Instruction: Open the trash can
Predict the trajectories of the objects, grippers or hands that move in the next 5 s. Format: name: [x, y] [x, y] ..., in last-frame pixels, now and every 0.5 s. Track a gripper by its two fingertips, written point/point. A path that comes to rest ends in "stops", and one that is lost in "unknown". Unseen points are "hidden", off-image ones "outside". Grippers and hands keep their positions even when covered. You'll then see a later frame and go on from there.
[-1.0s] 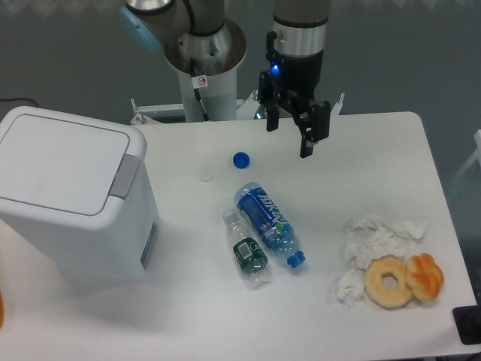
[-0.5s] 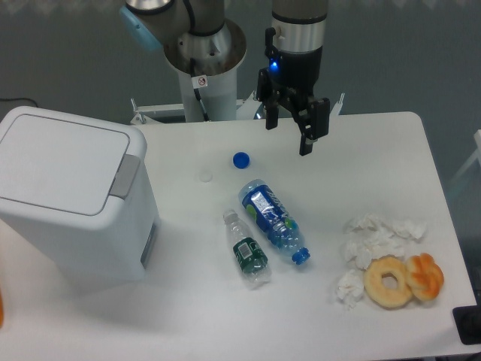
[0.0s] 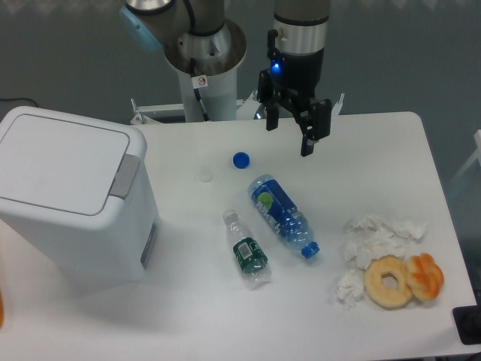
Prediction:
gripper: [305, 154]/[272, 130] [300, 155]/[262, 133] [278, 157]/[230, 136] [242, 159]/[189, 139] [216, 165]/[162, 148] [197, 173]/[143, 154] [177, 190]/[124, 169] [179, 196]/[126, 176] [181, 200]/[128, 180] [181, 202]/[130, 183] [182, 203]/[130, 184]

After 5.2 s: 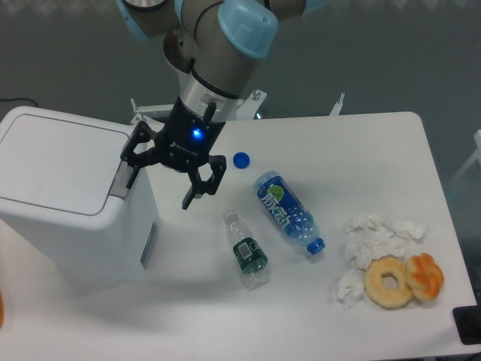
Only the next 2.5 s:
white trash can lid: [60, 163] [60, 163] [9, 124] [7, 129] [5, 134] [5, 137]
blue plastic bottle: [289, 211] [283, 215] [277, 219] [280, 217] [283, 215] [285, 214]
gripper: [182, 205]/[131, 186] [183, 206]/[132, 187] [183, 208]/[132, 189] [184, 207]/[133, 188] [204, 203]/[148, 182] [255, 203]/[206, 184]

